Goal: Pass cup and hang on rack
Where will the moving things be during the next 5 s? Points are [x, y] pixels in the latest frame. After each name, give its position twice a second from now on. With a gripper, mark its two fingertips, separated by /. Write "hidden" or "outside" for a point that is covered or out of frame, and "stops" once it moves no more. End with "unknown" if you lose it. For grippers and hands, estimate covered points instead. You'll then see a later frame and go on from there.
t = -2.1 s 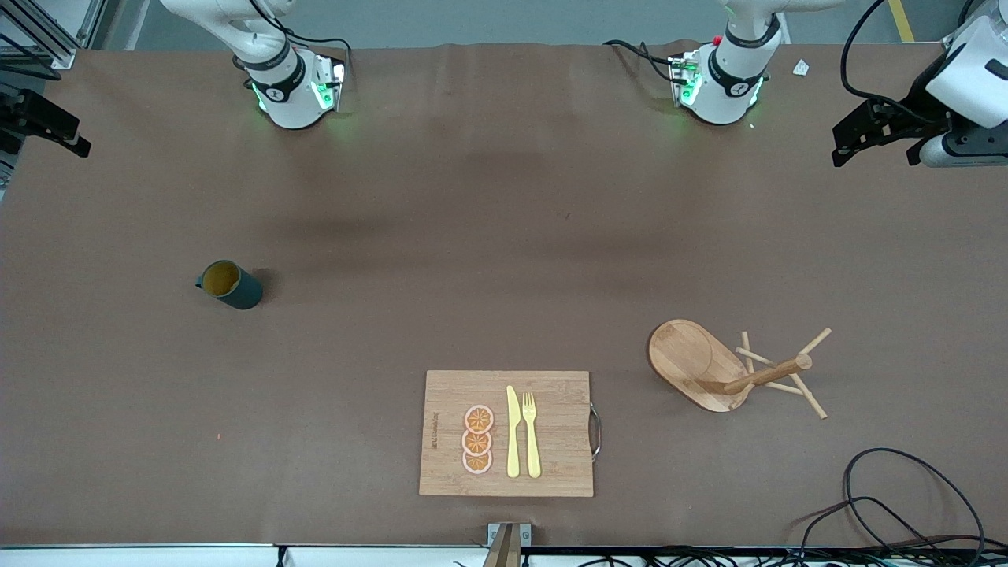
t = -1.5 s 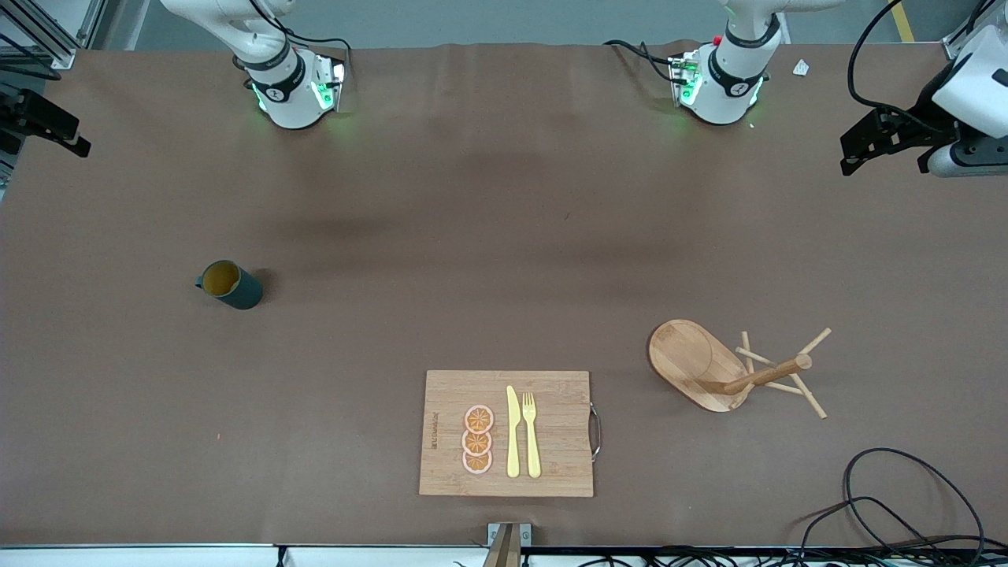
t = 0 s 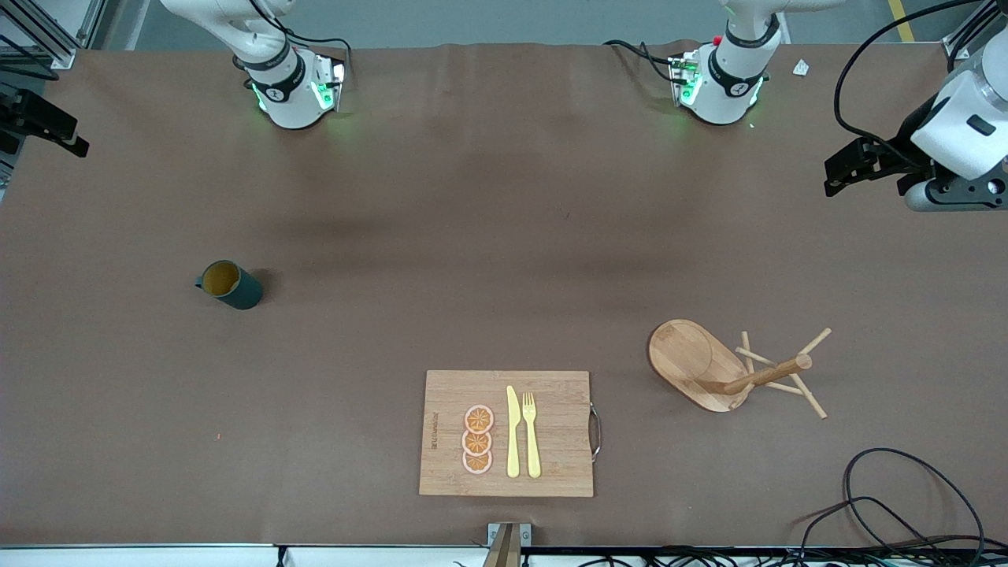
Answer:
dark teal mug: [232, 285] [232, 285] [232, 285] [234, 284] [240, 282] [246, 280] [302, 272] [418, 265] [488, 268] [510, 277] [513, 279]
robot's right gripper: [18, 148]/[84, 151] [18, 151]/[83, 154] [90, 247]/[144, 247] [143, 282]/[188, 267] [181, 300]/[217, 279] [210, 292]/[219, 287] [272, 277]/[274, 277] [406, 255]/[407, 254] [484, 268]/[486, 268] [498, 271]/[499, 272] [493, 270]/[504, 273]

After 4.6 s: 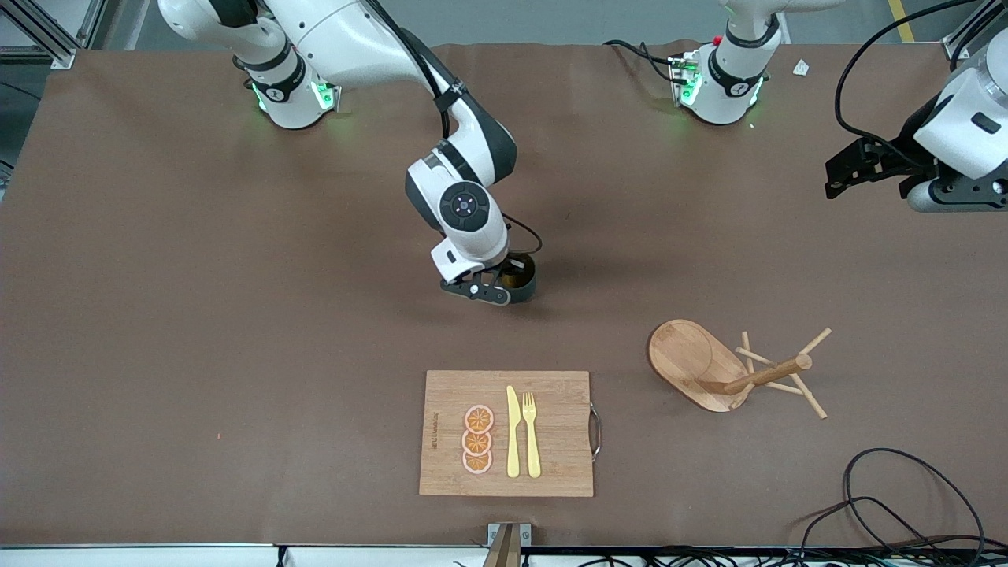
robot's left gripper: [830, 193]/[898, 193] [816, 206]/[883, 207] [739, 211]/[803, 217] [636, 207]/[695, 203] [533, 223]/[583, 206] [473, 262]/[511, 241] [472, 262]/[500, 237] [481, 274]/[504, 249] [482, 276]/[501, 256] [489, 275]/[503, 260] [493, 272]/[503, 262]
robot's right gripper: [498, 271]/[500, 272] [490, 270]/[506, 274] [463, 268]/[506, 280] [315, 284]/[365, 293] [155, 282]/[211, 281] [68, 267]/[127, 268] [72, 267]/[132, 266] [62, 258]/[123, 258] [49, 227]/[112, 229] [38, 199]/[102, 201] [32, 178]/[96, 180]

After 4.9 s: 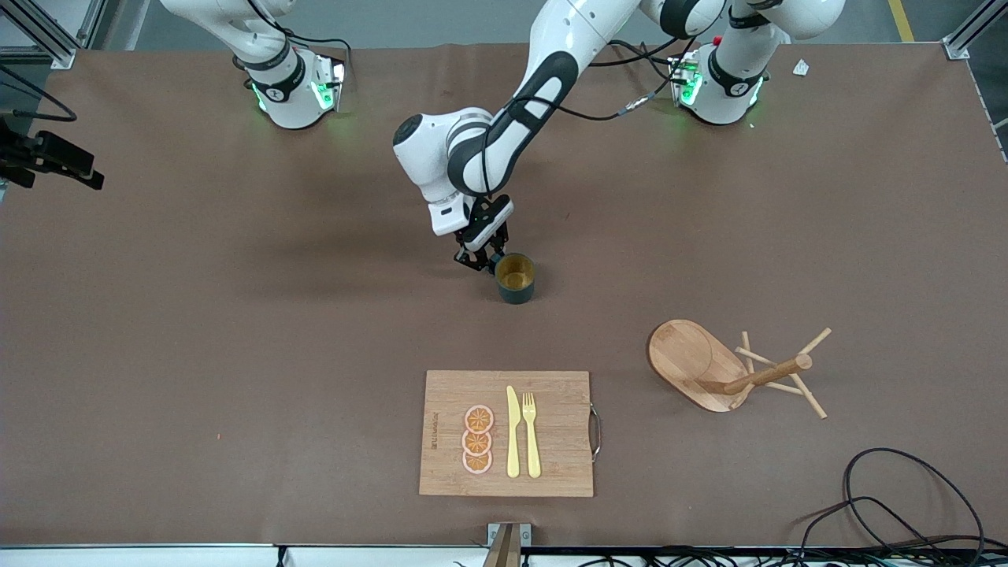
dark teal mug: [513, 279] [513, 278] [512, 285] [552, 306] [625, 313] [683, 321] [701, 334] [717, 344] [726, 351] [733, 353] [737, 354]
robot's left gripper: [493, 273]/[504, 261] [491, 268]/[497, 262] [487, 274]/[493, 267] [520, 289]/[527, 280] [601, 290]/[608, 281] [680, 304]/[685, 293] [695, 320]/[698, 309] [724, 335]/[725, 323] [733, 347]/[733, 334] [744, 349]/[744, 336] [749, 350]/[749, 337]
robot's right gripper: [35, 182]/[99, 184] [28, 174]/[93, 176] [25, 170]/[91, 171] [27, 169]/[93, 169] [28, 168]/[93, 169] [28, 168]/[93, 169] [26, 166]/[92, 166] [23, 164]/[89, 164] stops

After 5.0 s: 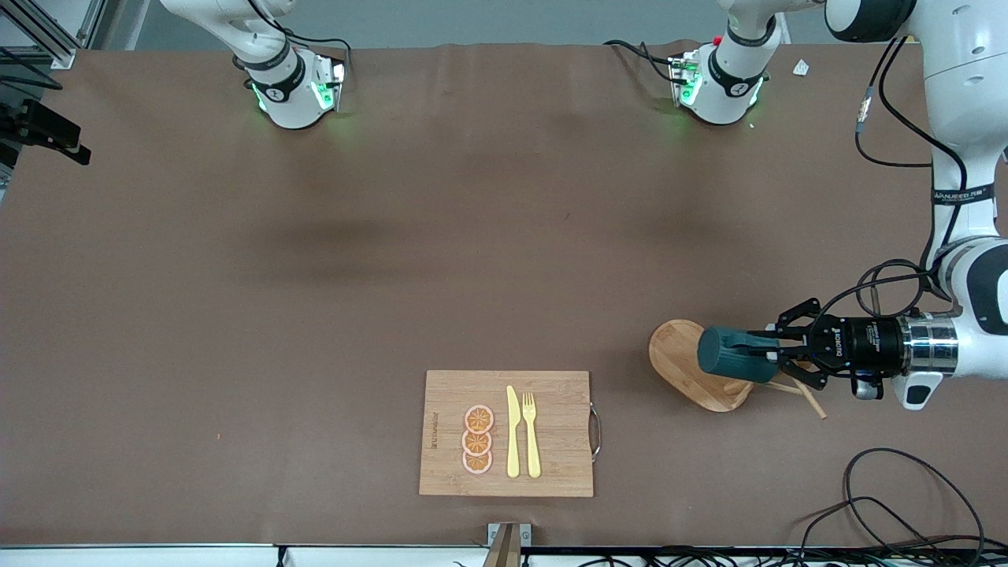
robot's left gripper: [749, 350]/[749, 337] [752, 352]/[752, 340] [752, 358]/[751, 334] [759, 364]/[758, 312] [778, 333]/[779, 279] [757, 306]/[778, 266] [722, 312]/[766, 282] [799, 301]/[861, 286] [924, 223]/[1000, 220] [917, 180]/[989, 178] [895, 159]/[965, 158]

